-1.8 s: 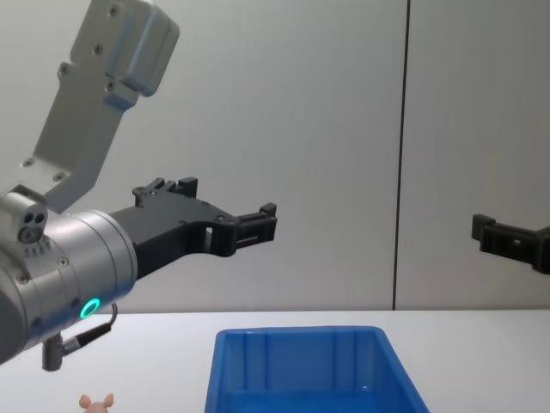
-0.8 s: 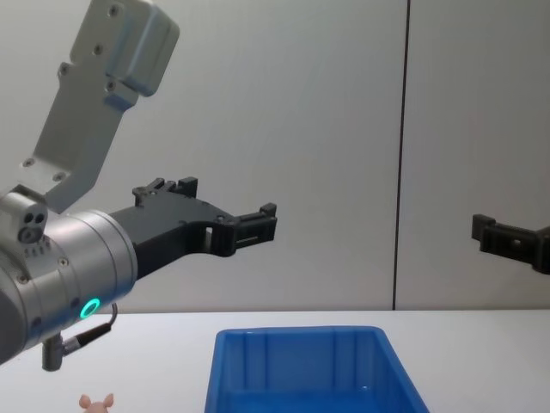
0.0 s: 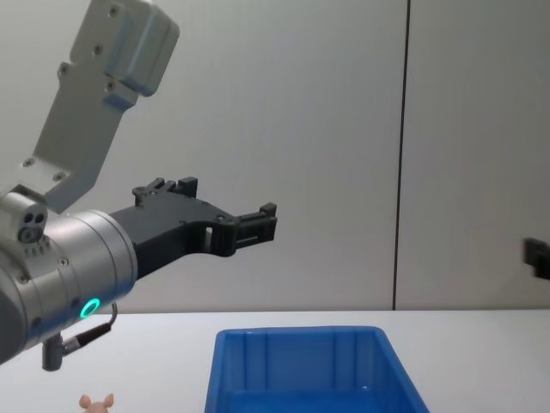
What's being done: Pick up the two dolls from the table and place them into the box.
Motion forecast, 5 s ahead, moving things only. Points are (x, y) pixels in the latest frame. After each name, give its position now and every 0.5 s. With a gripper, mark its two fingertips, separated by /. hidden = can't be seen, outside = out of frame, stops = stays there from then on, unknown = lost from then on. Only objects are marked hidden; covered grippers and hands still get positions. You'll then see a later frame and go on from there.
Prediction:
brown toy lion: hidden hidden hidden hidden hidden hidden hidden (543, 366) (511, 304) (439, 255) (370, 265)
right gripper: (528, 251)/(548, 228) outside outside outside (536, 411)/(548, 391) outside outside outside (494, 319)/(519, 309) (420, 268)/(445, 260) (354, 258)/(384, 249)

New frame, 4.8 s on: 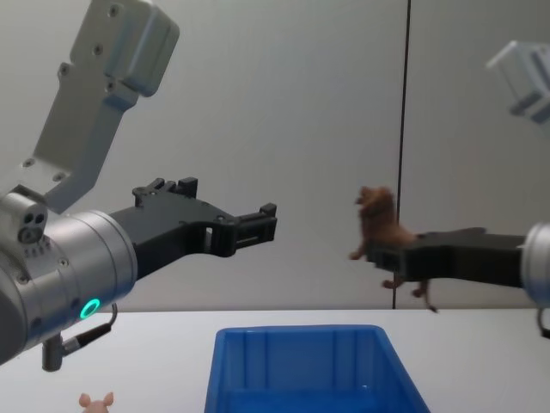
brown toy lion: (388, 240) (342, 303) (296, 365) (268, 403) stops
right gripper: (370, 253)/(394, 245) (331, 267)/(368, 256) (292, 280)/(341, 266) (307, 285)/(365, 268) (404, 276)/(467, 255) (470, 275)/(536, 253) (488, 297)/(548, 275) (500, 338)/(548, 315) (505, 390)/(548, 366) (498, 411)/(548, 395) (482, 411)/(544, 409)

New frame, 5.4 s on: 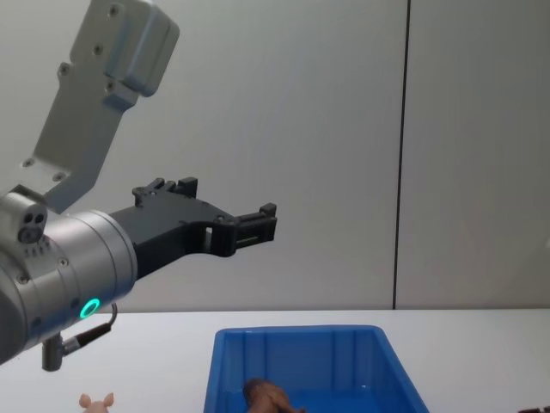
blue rounded toy: hidden hidden hidden (493, 403) (473, 349) (426, 267) (382, 225) (357, 264) (340, 402) hidden hidden
right gripper: (473, 411)/(522, 411) outside outside (459, 410)/(484, 396) (439, 352)/(462, 340) (395, 265)/(412, 255) (353, 222)/(368, 213) (330, 242)/(346, 234) (315, 279)/(337, 268) (308, 288)/(345, 271) (350, 252)/(392, 237)

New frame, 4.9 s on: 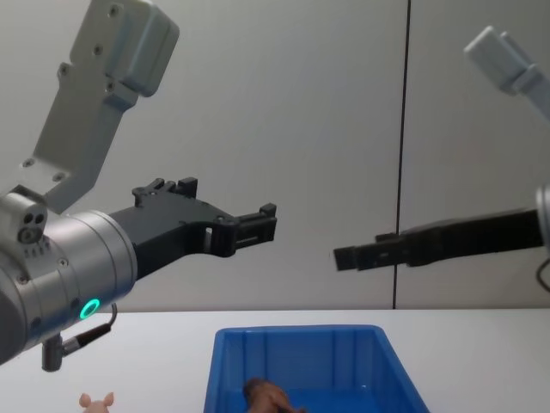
left gripper: (191, 188)/(271, 216) (191, 188)/(271, 216) (191, 188)/(271, 216) (154, 230)/(236, 260) (117, 271)/(201, 303) (58, 347)/(143, 367) (15, 406)/(100, 411) outside outside outside outside
right gripper: (338, 260)/(378, 244) (397, 220)/(445, 210) (472, 191)/(531, 182) outside outside outside outside outside outside outside outside

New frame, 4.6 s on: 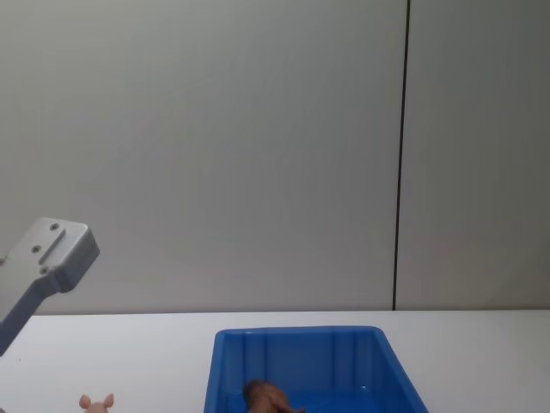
pink toy pig: (96, 409) (106, 409) (117, 409) (117, 395) (129, 333) (179, 278) (227, 328) (275, 377) (304, 406) stops
left gripper: outside outside outside outside (118, 349)/(143, 358) (168, 290)/(193, 299) (215, 306)/(250, 320) (262, 322)/(307, 340) (284, 320)/(335, 340) (251, 278)/(304, 295) (215, 241)/(271, 256)

